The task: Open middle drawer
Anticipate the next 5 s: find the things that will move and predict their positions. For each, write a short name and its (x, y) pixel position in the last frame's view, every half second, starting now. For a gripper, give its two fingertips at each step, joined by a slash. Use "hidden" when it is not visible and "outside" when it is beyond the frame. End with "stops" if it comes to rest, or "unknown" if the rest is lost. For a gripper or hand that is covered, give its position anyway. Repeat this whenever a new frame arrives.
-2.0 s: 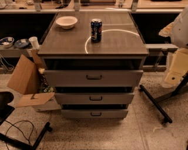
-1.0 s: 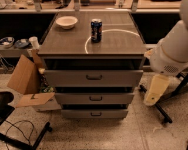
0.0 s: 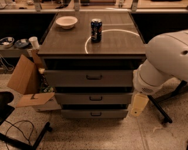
robot gripper: (134, 116)/(131, 113) (129, 122)/(127, 119) (124, 127)/(121, 124) (121, 127)/(119, 124) (116, 126)/(115, 123) (113, 122)/(112, 120) (112, 117)/(110, 115) (111, 116)/(110, 114) (115, 116)/(113, 114) (116, 124)/(115, 122) (115, 127)/(114, 125)

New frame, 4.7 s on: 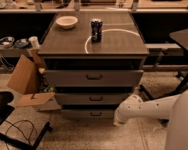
gray drawer with black handle: (95, 97) (95, 97) (95, 96) (95, 96) (95, 96) (95, 97) (95, 97) (95, 97) (95, 98) (94, 100) (94, 101)
robot gripper: (116, 125)/(115, 123) (115, 128)/(114, 125) (113, 126)/(111, 123) (109, 121)/(108, 118) (108, 119)/(107, 117) (108, 118)/(107, 116) (109, 115)/(108, 113) (108, 117)/(106, 114) (108, 112)/(107, 110) (109, 108)/(108, 105) (110, 107)/(109, 104)

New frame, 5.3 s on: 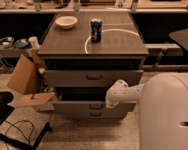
gray drawer with black handle: (94, 102) (94, 103) (95, 105) (95, 105) (95, 106) (95, 106) (95, 106) (95, 106) (95, 106) (95, 107) (94, 110)
robot gripper: (110, 107)/(109, 105) (110, 110)/(109, 108) (111, 112)/(110, 109) (111, 114)/(110, 111) (112, 115)/(111, 112) (112, 115)/(111, 112) (112, 115)/(110, 112) (111, 121)/(110, 118) (111, 125)/(110, 122) (113, 128)/(112, 126) (115, 128)/(114, 125)

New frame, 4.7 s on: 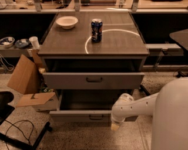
gray drawer with black handle: (95, 108) (94, 111) (94, 112) (95, 113) (95, 114) (95, 115) (95, 115) (95, 116) (95, 116) (95, 116) (95, 117)
robot gripper: (114, 130)/(112, 127) (116, 127)/(114, 124) (117, 126)/(115, 124) (117, 128)/(116, 125) (118, 129)/(117, 127) (119, 131)/(117, 128) (119, 132)/(117, 129) (118, 135)/(117, 133) (116, 143)/(115, 140) (119, 142)/(117, 139) (121, 141)/(119, 138)

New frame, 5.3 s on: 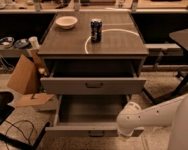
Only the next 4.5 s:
gray drawer with black handle: (95, 118) (95, 119) (95, 121) (94, 122) stops
robot gripper: (122, 140)/(120, 137) (123, 140)/(121, 137) (124, 140)/(122, 137) (125, 142)/(123, 140) (125, 144)/(123, 142) (125, 145)/(124, 143) (125, 145)/(124, 143) (125, 145)/(124, 143) (125, 147)/(123, 145) (124, 149)/(121, 148)

